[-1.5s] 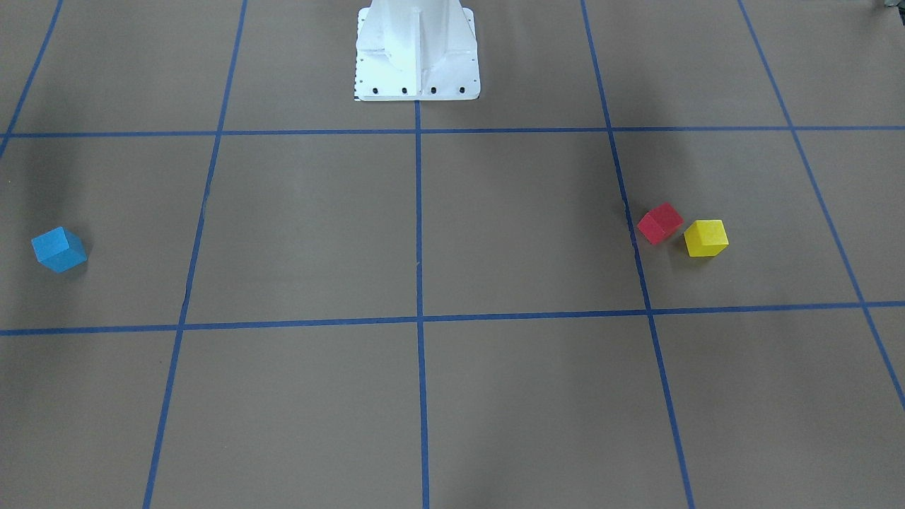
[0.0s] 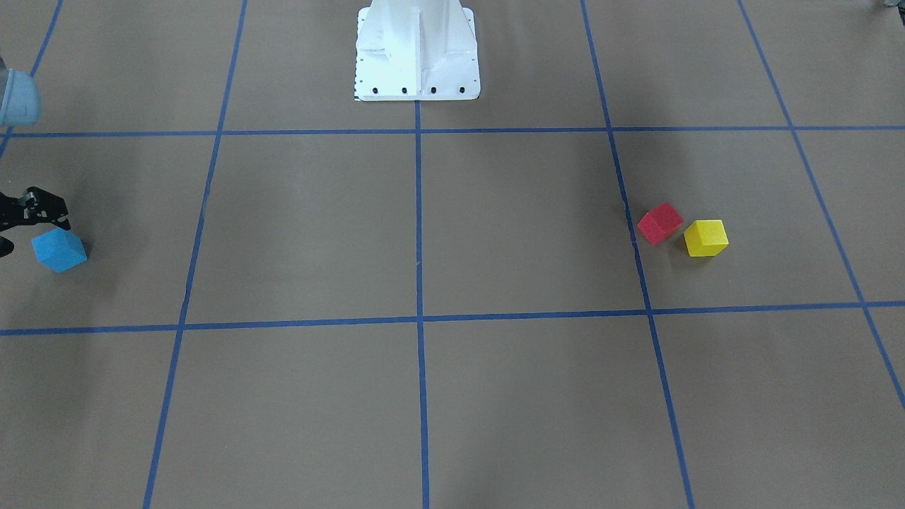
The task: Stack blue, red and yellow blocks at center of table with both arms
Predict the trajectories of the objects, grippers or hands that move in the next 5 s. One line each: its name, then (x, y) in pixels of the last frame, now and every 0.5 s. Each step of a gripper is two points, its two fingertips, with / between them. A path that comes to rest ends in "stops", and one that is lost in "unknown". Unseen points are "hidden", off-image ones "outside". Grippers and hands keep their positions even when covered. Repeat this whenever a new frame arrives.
blue block: (59, 249) (59, 249) (62, 250) (91, 261) (121, 272) (291, 254) (403, 246) (410, 245) (417, 245) stops
robot's right gripper: (66, 226)/(12, 248) (75, 230)/(23, 252) (79, 238)/(37, 257) (82, 250)/(52, 264) (140, 262)/(105, 275) (329, 240)/(296, 247) (427, 243)/(397, 246) (427, 245)/(398, 248) (429, 242)/(401, 245) (436, 237)/(407, 241) (448, 234)/(399, 242)

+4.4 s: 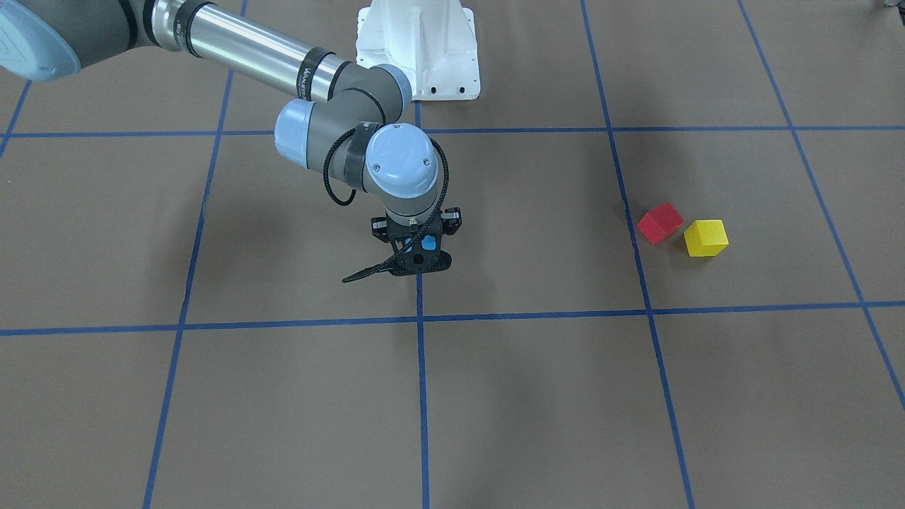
red block: (659, 223) (659, 223) (659, 223) (659, 223) (659, 223) (659, 223) (659, 223) (659, 223) (629, 212) (597, 200) (552, 193)
robot's left gripper: outside outside outside/(902, 184) (808, 182)/(760, 194) (706, 188)/(663, 206) (696, 205)/(655, 224) (687, 209)/(646, 226) (683, 216)/(643, 233) (672, 221)/(647, 231) (652, 199)/(627, 209) (565, 188)/(535, 196)
robot's right gripper: (435, 238)/(407, 242) (445, 234)/(399, 241) (422, 258)/(368, 265) (285, 313)/(224, 322) (204, 331)/(140, 343) (190, 335)/(125, 346) (185, 336)/(120, 347) (182, 336)/(117, 347) (179, 337)/(114, 348) (168, 339)/(102, 350) (142, 341)/(75, 350)

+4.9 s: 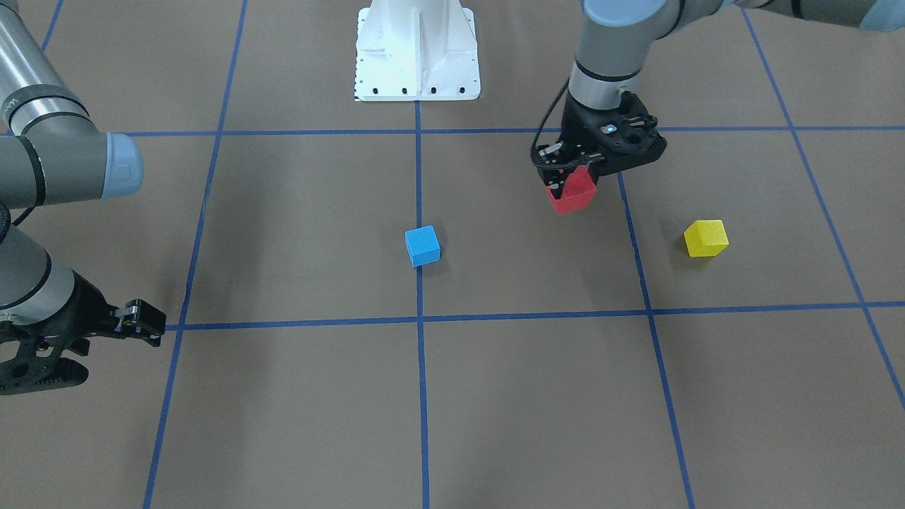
red block: (571, 191) (478, 200) (452, 213) (433, 227) (427, 231) stops
robot's left gripper: (588, 188)/(557, 196) (494, 196)/(462, 203) (462, 230)/(431, 236) (449, 230)/(420, 237) (437, 232)/(408, 241) (437, 234)/(409, 243) (437, 233)/(409, 242) (439, 233)/(411, 242) (448, 228)/(402, 241) (447, 213)/(394, 224) (560, 172)/(503, 174)
robot's right gripper: (154, 340)/(88, 350) (13, 335)/outside outside outside stops

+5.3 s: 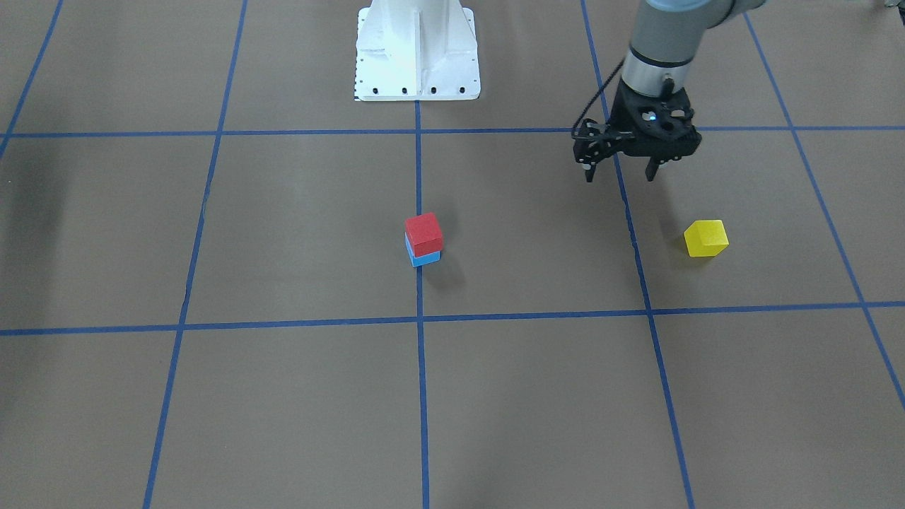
yellow block: (706, 238) (706, 238) (706, 238) (706, 238) (707, 238) (707, 238) (708, 238) (706, 235) (697, 224) (687, 212) (606, 207)
robot's left gripper: (646, 180)/(591, 181) (724, 215)/(673, 212) (754, 233)/(702, 232) (751, 244)/(700, 243) (751, 247)/(701, 246) (749, 248)/(700, 250) (744, 246)/(696, 249) (736, 241)/(691, 244) (726, 241)/(697, 242) (709, 218)/(681, 219) (635, 202)/(601, 204)

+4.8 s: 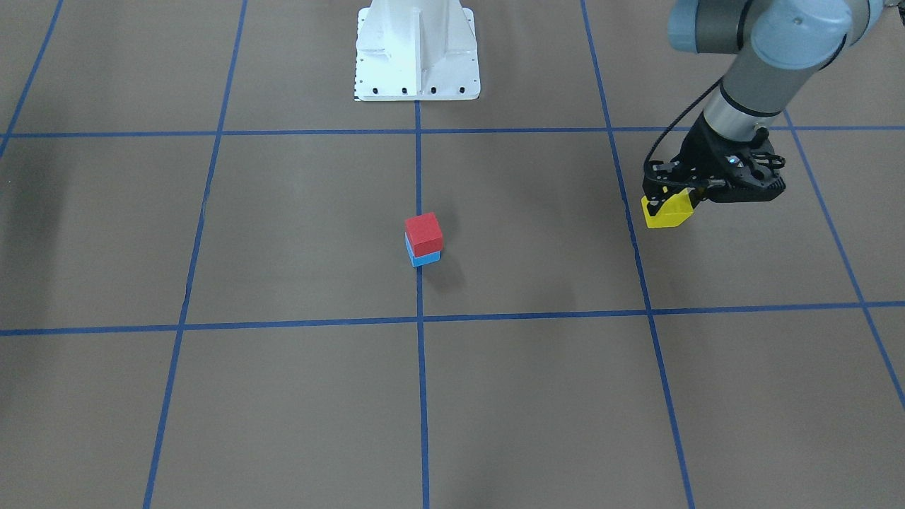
yellow block: (666, 208) (542, 207) (430, 207) (429, 213) (428, 218) stops
robot's left gripper: (682, 212)/(652, 213) (561, 193)/(527, 198) (446, 208)/(414, 217) (442, 218)/(411, 227) (449, 221)/(419, 230) (443, 216)/(414, 225) (440, 217)/(410, 225) (440, 218)/(410, 226) (439, 218)/(410, 227) (450, 217)/(402, 231) (452, 214)/(399, 228)

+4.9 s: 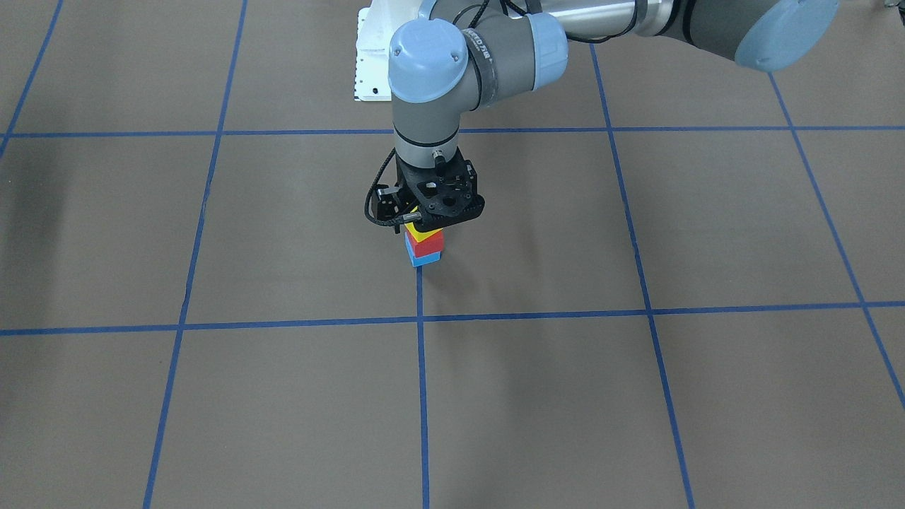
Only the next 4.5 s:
robot's left gripper: (452, 216)/(400, 230) (513, 193)/(457, 201) (710, 186)/(649, 182) outside/(866, 202) outside outside outside outside stops

